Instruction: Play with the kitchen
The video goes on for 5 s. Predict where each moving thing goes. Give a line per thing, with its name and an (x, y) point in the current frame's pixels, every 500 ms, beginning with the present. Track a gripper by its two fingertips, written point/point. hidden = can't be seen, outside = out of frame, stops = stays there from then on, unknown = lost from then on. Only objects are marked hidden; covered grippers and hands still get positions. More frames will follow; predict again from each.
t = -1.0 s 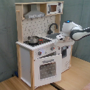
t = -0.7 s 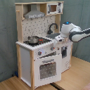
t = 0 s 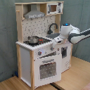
white oven door with window: (48, 70) (48, 70) (48, 70) (48, 70) (48, 70) (49, 71) (49, 72) (49, 72) (50, 73) (50, 74) (50, 75)
gripper: (61, 50)/(61, 50) (59, 51)/(59, 51) (58, 52)/(58, 52) (58, 54)/(58, 54) (58, 56)/(58, 56) (58, 58)/(58, 58) (59, 61)/(59, 61) (58, 61)/(58, 61) (58, 62)/(58, 62) (59, 64)/(59, 64) (60, 66)/(60, 66)

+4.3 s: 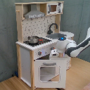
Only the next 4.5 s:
white oven door with window: (50, 74) (50, 75) (50, 76) (50, 77) (50, 77) (49, 78) stops
gripper: (59, 64)/(59, 64) (59, 65)/(59, 65) (60, 67)/(60, 67) (61, 69)/(61, 69) (62, 70)/(62, 70) (61, 70)/(61, 70) (57, 69)/(66, 73) (56, 66)/(64, 70) (56, 63)/(64, 67) (57, 60)/(65, 64)

